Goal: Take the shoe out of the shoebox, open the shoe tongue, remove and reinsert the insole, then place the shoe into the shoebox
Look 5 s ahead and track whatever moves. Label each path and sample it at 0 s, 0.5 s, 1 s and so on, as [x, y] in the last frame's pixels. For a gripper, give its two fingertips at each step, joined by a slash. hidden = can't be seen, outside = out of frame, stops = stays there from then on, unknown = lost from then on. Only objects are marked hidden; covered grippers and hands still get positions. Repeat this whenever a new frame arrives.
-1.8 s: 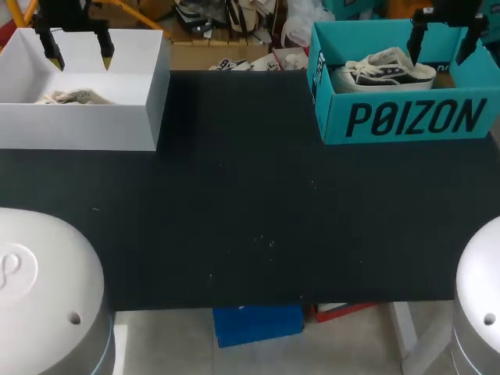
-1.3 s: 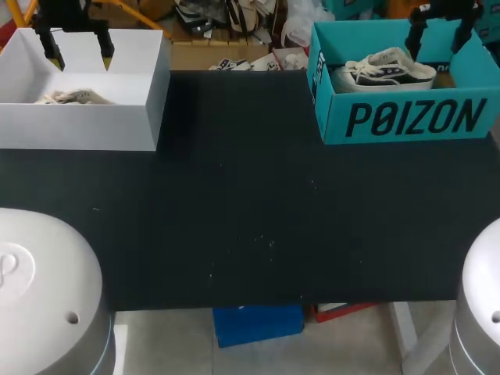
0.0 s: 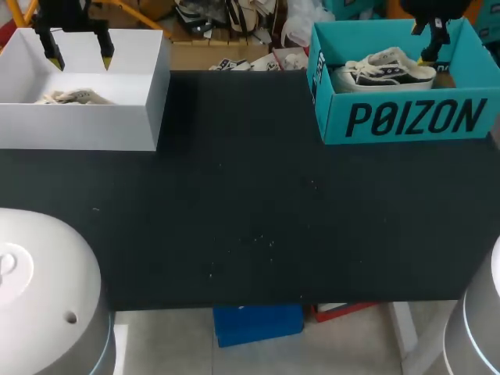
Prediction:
black and white canvas shoe: [384, 76] [384, 76] [384, 76] [384, 76] [384, 76] [384, 76] [391, 64] [378, 64] [350, 73] [322, 82] [297, 108]
robot's right gripper: [417, 65]/[413, 38] [408, 62]/[400, 50] [399, 68]/[394, 57] [391, 80]/[387, 71] [388, 87]/[385, 77] [386, 84]/[386, 84] [396, 68]/[396, 67] [404, 51]/[404, 51] [396, 38]/[396, 37] [336, 73]/[336, 73] [296, 124]/[295, 123]

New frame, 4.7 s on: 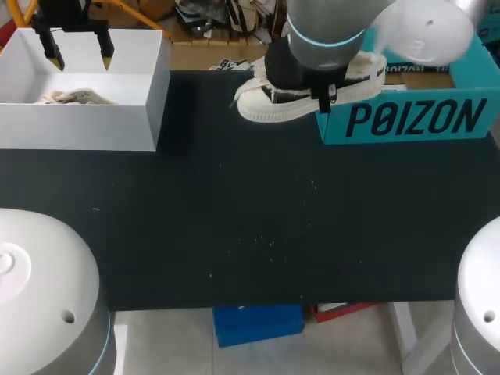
black and white canvas shoe: [311, 86] [288, 122] [265, 158] [250, 183] [247, 191] stops
robot's right gripper: [315, 95]/[315, 94] [284, 139]/[284, 138] [258, 175]/[258, 174] [250, 193]/[250, 193] [244, 203]/[246, 188] [247, 198]/[245, 158] [281, 189]/[277, 150] [289, 189]/[285, 150] [290, 188]/[288, 149] [305, 192]/[302, 156] [302, 200]/[300, 167]

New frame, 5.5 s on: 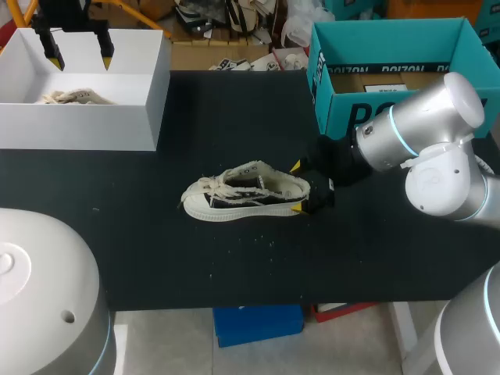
robot's left gripper: [64, 67]/[104, 67] [64, 67]/[104, 67] [64, 67]/[104, 67] [64, 67]/[104, 67] [64, 67]/[104, 67] [64, 67]/[104, 67] [64, 67]/[104, 67] [64, 67]/[104, 67] [101, 73]/[142, 72] [122, 78]/[163, 79] [165, 91]/[205, 95]
robot's right gripper: [291, 209]/[291, 177] [286, 212]/[286, 181] [283, 212]/[284, 183] stops

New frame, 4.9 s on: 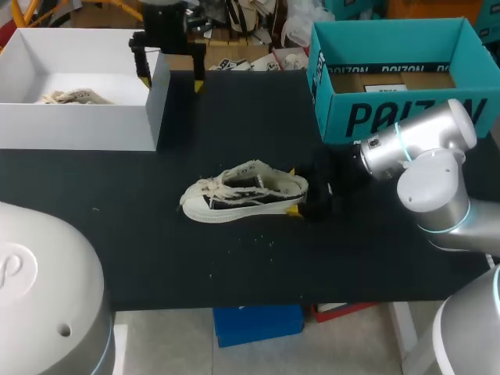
robot's left gripper: [152, 86]/[193, 89] [201, 111]/[242, 118] [207, 117]/[247, 124] [210, 132]/[251, 139] [214, 167]/[254, 176] [232, 165]/[269, 175] [233, 176]/[267, 189] [240, 184]/[251, 189] [244, 178]/[245, 178] [228, 173]/[229, 173] [212, 178]/[213, 178]

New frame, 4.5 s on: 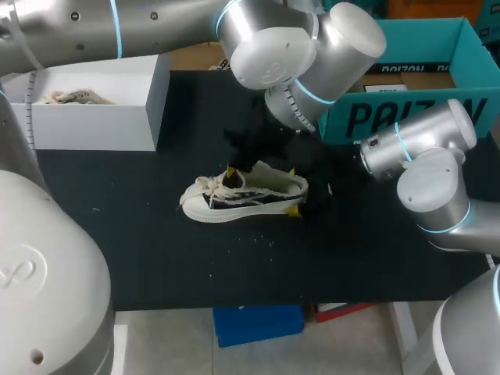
robot's left gripper: [228, 173]/[229, 173] [212, 178]/[213, 178] [199, 194]/[200, 194] [177, 196]/[204, 203] [177, 181]/[216, 193] [213, 159]/[245, 176] [242, 167]/[245, 169] [246, 171]/[246, 171] [246, 173]/[246, 173] [250, 185]/[250, 185] [257, 186]/[257, 186]

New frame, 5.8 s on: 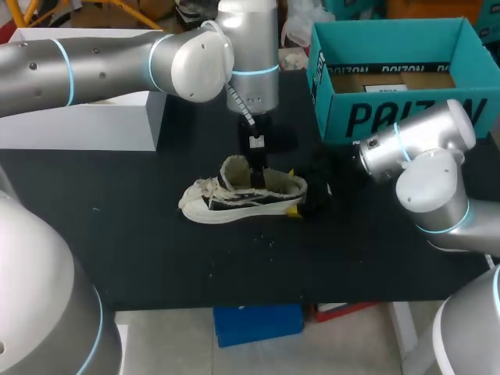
insole with blue underside: [245, 199] [245, 199] [245, 199] hidden hidden hidden hidden hidden hidden [249, 192] [252, 190]
robot's left gripper: [261, 199]/[261, 199] [261, 206]/[261, 206] [261, 205]/[262, 210] [256, 206]/[258, 212] [248, 207]/[250, 214] [244, 198]/[247, 206] [243, 199]/[245, 205] [245, 201]/[246, 203] [246, 204]/[246, 205] [243, 195]/[243, 196] [255, 193]/[257, 199]

